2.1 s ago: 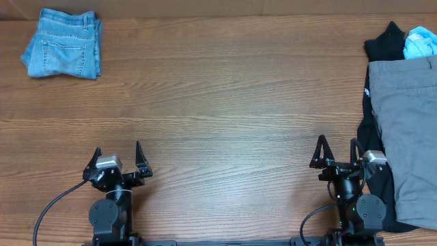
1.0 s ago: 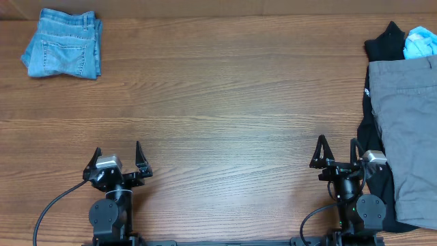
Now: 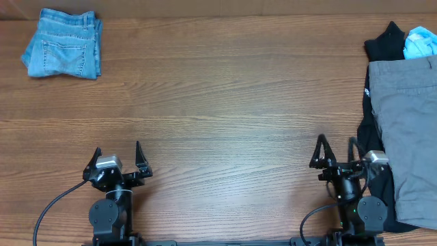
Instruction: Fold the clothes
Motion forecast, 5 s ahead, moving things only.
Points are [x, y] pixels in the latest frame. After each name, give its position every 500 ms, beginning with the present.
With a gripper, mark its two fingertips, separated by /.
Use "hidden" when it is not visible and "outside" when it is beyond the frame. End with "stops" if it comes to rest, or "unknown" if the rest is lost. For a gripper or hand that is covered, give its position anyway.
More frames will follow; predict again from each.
robot's right gripper: [319, 136]/[346, 138] [305, 145]/[317, 139] [324, 131]/[348, 122] [351, 56]/[388, 71] [354, 67]/[388, 73] [369, 81]/[401, 81] [364, 83]/[394, 82] [362, 81]/[390, 82] [366, 78]/[395, 79] [372, 81]/[401, 84] [370, 82]/[399, 85]

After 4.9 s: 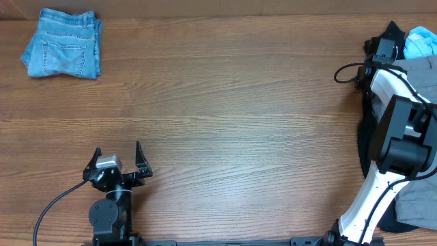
grey shorts: [412, 139] [412, 139] [412, 139] [412, 139] [414, 138] [415, 138] [417, 137] [418, 137] [398, 107] [281, 97] [240, 109]
robot's right gripper: [371, 83]/[399, 85] [370, 83]/[397, 85] [380, 84]/[387, 85] [384, 83]/[388, 84] [385, 83]/[386, 83] [392, 77]/[392, 77] [400, 70]/[404, 72] [402, 66]/[402, 66] [347, 23]/[347, 23] [201, 75]/[201, 75] [163, 102]/[196, 97]

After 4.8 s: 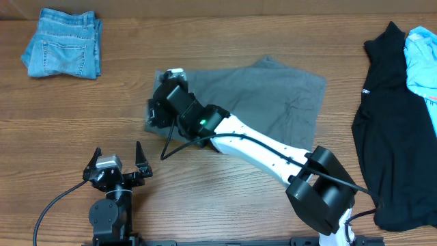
robot's left gripper: [101, 149]/[137, 143] [101, 149]/[137, 143] [101, 149]/[137, 143] [117, 140]/[152, 141] [126, 128]/[161, 132] [132, 107]/[164, 101] [166, 115]/[166, 115] [164, 127]/[164, 127] [161, 131]/[161, 131] [125, 149]/[126, 149] [125, 137]/[125, 137]
robot's right gripper: [149, 107]/[179, 102] [231, 67]/[266, 72] [242, 88]/[274, 97] [237, 89]/[268, 99] [237, 84]/[269, 94] [240, 85]/[271, 95] [289, 98]/[290, 99] [288, 135]/[288, 135] [288, 155]/[288, 155] [288, 148]/[288, 148] [297, 127]/[297, 127]

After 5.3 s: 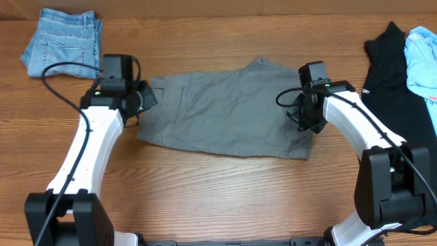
grey shorts: [234, 111] [234, 111] [232, 111] [219, 109] [211, 108] [208, 110] [206, 112] [204, 113] stops
robot's left gripper: [143, 99]/[143, 99] [163, 107]/[163, 107] [163, 110]/[163, 110] [142, 116]/[142, 116] [120, 131]/[120, 131] [110, 118]/[110, 118] [127, 125]/[127, 125] [134, 131]/[134, 131] [132, 131]/[132, 131] [100, 131]/[127, 113] [92, 134]/[118, 115]
robot's right gripper: [300, 121]/[300, 121] [294, 112]/[295, 113] [292, 112]/[293, 113] [282, 113]/[284, 114] [275, 99]/[279, 101] [281, 76]/[298, 85] [286, 93]/[286, 93] [277, 129]/[278, 129] [290, 137]/[290, 137] [287, 117]/[307, 126] [284, 116]/[313, 127]

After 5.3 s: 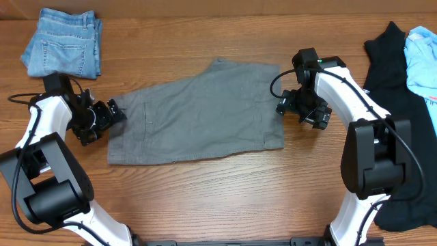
grey shorts: [202, 114] [202, 114] [200, 115] [195, 113] [198, 111] [213, 112] [218, 114] [220, 114] [220, 113] [218, 114] [217, 115]
robot's left gripper: [103, 135]/[127, 118] [114, 132]/[136, 118] [127, 128]/[128, 128] [104, 103]/[104, 103] [159, 84]/[159, 84] [206, 88]/[207, 88] [221, 89]/[227, 89] [204, 94]/[237, 95] [195, 107]/[200, 107] [196, 141]/[196, 141] [186, 136]/[186, 136]
robot's right gripper: [284, 115]/[313, 126] [283, 114]/[313, 125] [283, 113]/[313, 125] [269, 116]/[297, 128] [249, 119]/[277, 126] [249, 120]/[277, 126] [250, 118]/[278, 126] [274, 105]/[302, 119] [257, 115]/[259, 115] [256, 142]/[256, 142] [273, 139]/[273, 139]

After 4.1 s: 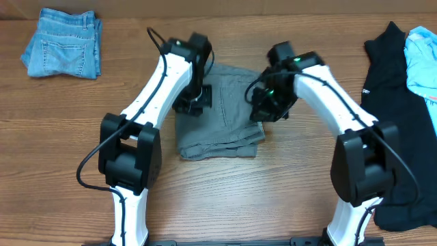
grey shorts: [220, 113] [218, 114] [216, 115] [214, 117] [214, 116] [210, 115] [204, 114] [203, 113] stops
robot's left gripper: [198, 115]/[198, 115] [196, 142]/[196, 142] [187, 124]/[189, 123] [189, 87]/[189, 87] [185, 97]/[186, 96] [174, 95]/[176, 95] [171, 95]/[173, 94] [171, 95]/[174, 94] [150, 92]/[160, 89] [164, 110]/[171, 109] [183, 144]/[183, 144]
robot's right gripper: [251, 119]/[253, 120] [258, 143]/[259, 143] [272, 128]/[272, 128] [246, 86]/[247, 87] [246, 98]/[247, 98] [265, 102]/[265, 102] [224, 79]/[225, 79] [228, 94]/[228, 94] [272, 83]/[272, 83] [242, 103]/[245, 103] [237, 129]/[239, 129]

